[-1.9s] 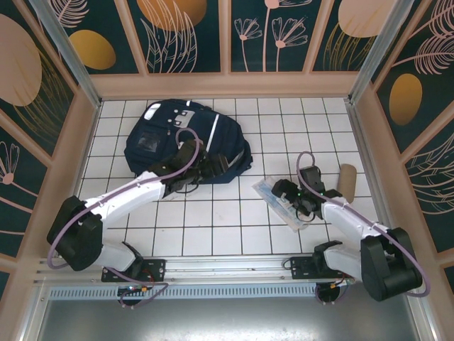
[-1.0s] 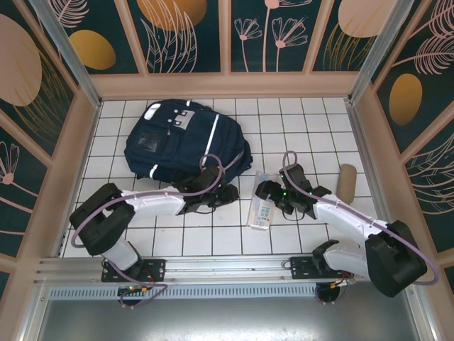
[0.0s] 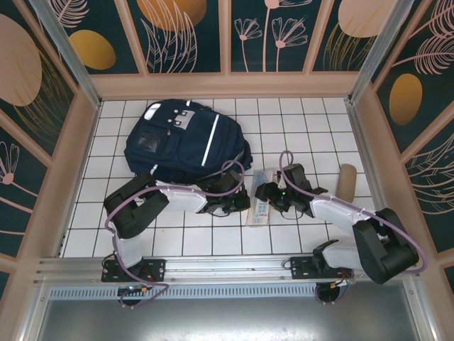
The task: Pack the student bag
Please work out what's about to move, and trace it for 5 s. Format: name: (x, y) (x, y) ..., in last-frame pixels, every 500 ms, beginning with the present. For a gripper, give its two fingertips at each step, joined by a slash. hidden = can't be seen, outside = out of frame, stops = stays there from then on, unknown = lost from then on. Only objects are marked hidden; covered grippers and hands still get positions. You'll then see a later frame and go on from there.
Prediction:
clear blue stationery package: (260, 198) (258, 195) (265, 189) (263, 181) (257, 172) (246, 159) (236, 147) hidden hidden hidden hidden
robot's left gripper: (248, 205)/(248, 204) (245, 204)/(247, 204) (230, 166)/(241, 165) (221, 141)/(233, 141) (220, 145)/(220, 145) (213, 130)/(214, 131) (199, 114)/(199, 114) stops
robot's right gripper: (256, 195)/(266, 201) (265, 194)/(265, 195) (271, 189)/(271, 189) (268, 178)/(268, 178) (266, 174)/(266, 175) (260, 159)/(260, 160) (240, 144)/(240, 145) (222, 142)/(222, 143) (212, 140)/(212, 140) (197, 135)/(202, 142) (207, 139)/(216, 148)

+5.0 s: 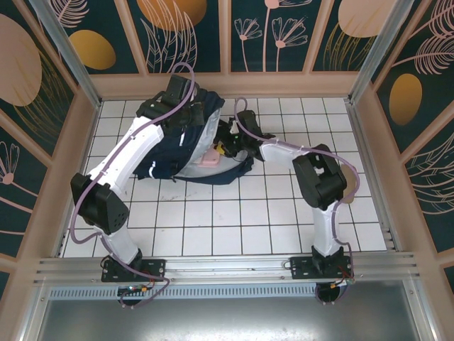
tan glasses case: (346, 183) hidden (346, 183) (346, 183) (337, 177) (334, 175) (300, 163) (241, 151) (222, 151) (219, 149) hidden
robot's left gripper: (196, 114)/(197, 114) (197, 115)/(197, 115) (198, 117)/(198, 117) (201, 121)/(201, 120) (203, 123)/(203, 123) (203, 123)/(203, 123) (202, 123)/(202, 123) (200, 124)/(200, 124) (199, 124)/(199, 124) (198, 124)/(198, 124) (200, 126)/(211, 123)
robot's right gripper: (206, 138)/(215, 147) (238, 137)/(248, 146) (318, 148)/(330, 162) (346, 165)/(359, 186) (328, 169)/(342, 187) (328, 172)/(338, 184) (286, 152)/(299, 160) (232, 146)/(245, 151) (210, 152)/(223, 157) (212, 150)/(232, 157) (241, 150)/(262, 158)

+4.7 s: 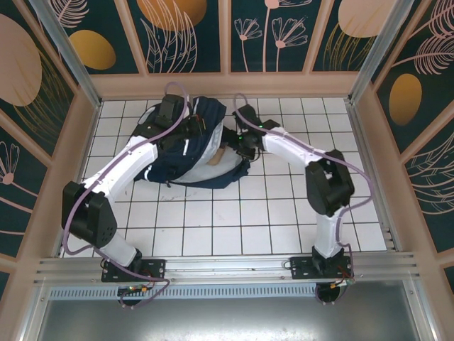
navy blue backpack: (190, 144) (187, 145) (184, 145) (184, 144) (188, 139) (189, 139) (189, 139) (189, 139) (189, 139) (187, 139) (178, 139)
robot's left gripper: (200, 125)/(200, 125) (197, 126)/(212, 122) (161, 156)/(180, 144) (153, 185)/(165, 174) (156, 190)/(168, 180) (168, 188)/(177, 179) (173, 181)/(176, 178) (175, 179)/(175, 179) (175, 178)/(175, 178) (167, 177)/(167, 177) (142, 171)/(143, 171)
robot's right gripper: (220, 146)/(240, 153) (238, 148)/(260, 156) (221, 152)/(242, 155) (200, 176)/(209, 175) (219, 161)/(228, 160) (201, 166)/(213, 164) (192, 183)/(196, 182) (186, 183)/(194, 181) (191, 180)/(192, 180) (221, 173)/(222, 173) (220, 172)/(220, 172)

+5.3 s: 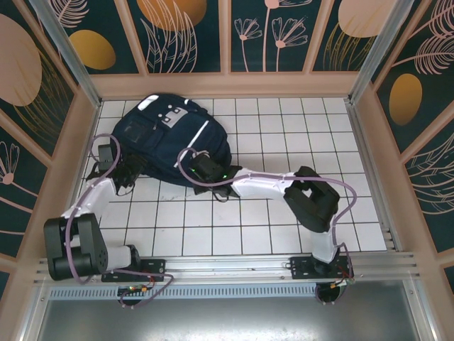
navy blue backpack: (172, 139) (167, 139) (167, 139) (168, 140) (175, 142) (181, 144) (187, 143) (189, 143) (190, 142) (188, 142) (185, 142)
robot's left gripper: (135, 174)/(142, 164) (159, 190)/(165, 181) (175, 184)/(175, 184) (168, 183)/(168, 182) (164, 183)/(164, 182) (157, 181)/(157, 181) (143, 175)/(152, 167) (157, 189)/(163, 177) (170, 184)/(170, 184) (162, 179)/(162, 179) (147, 180)/(152, 172)
robot's right gripper: (199, 179)/(199, 179) (185, 184)/(185, 184) (185, 186)/(185, 186) (205, 175)/(205, 175) (222, 163)/(223, 162) (213, 180)/(214, 180) (185, 192)/(185, 192) (182, 191)/(183, 190) (184, 191)/(184, 191) (205, 178)/(206, 178) (224, 165)/(225, 165)

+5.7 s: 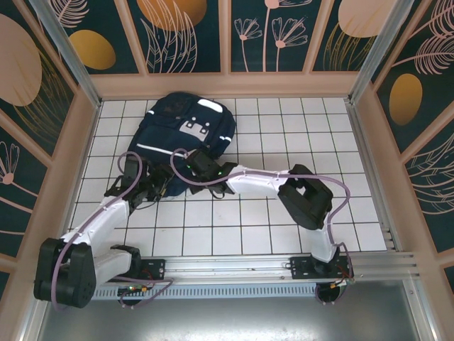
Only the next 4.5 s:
navy blue backpack: (182, 141) (181, 141) (181, 140) (181, 140) (190, 139) (199, 137) (204, 136) stops
robot's left gripper: (166, 186)/(173, 173) (168, 178)/(168, 178) (161, 175)/(162, 175) (169, 175)/(169, 175) (203, 171)/(203, 171) (208, 159)/(228, 146) (125, 162)/(149, 149) (107, 172)/(130, 159) (113, 161)/(137, 153) (114, 159)/(139, 151)
robot's right gripper: (193, 179)/(193, 179) (195, 180)/(196, 180) (217, 161)/(217, 160) (228, 153)/(237, 151) (260, 134)/(279, 136) (282, 139)/(307, 144) (302, 150)/(327, 157) (313, 147)/(337, 155) (313, 149)/(337, 156) (308, 152)/(332, 156)

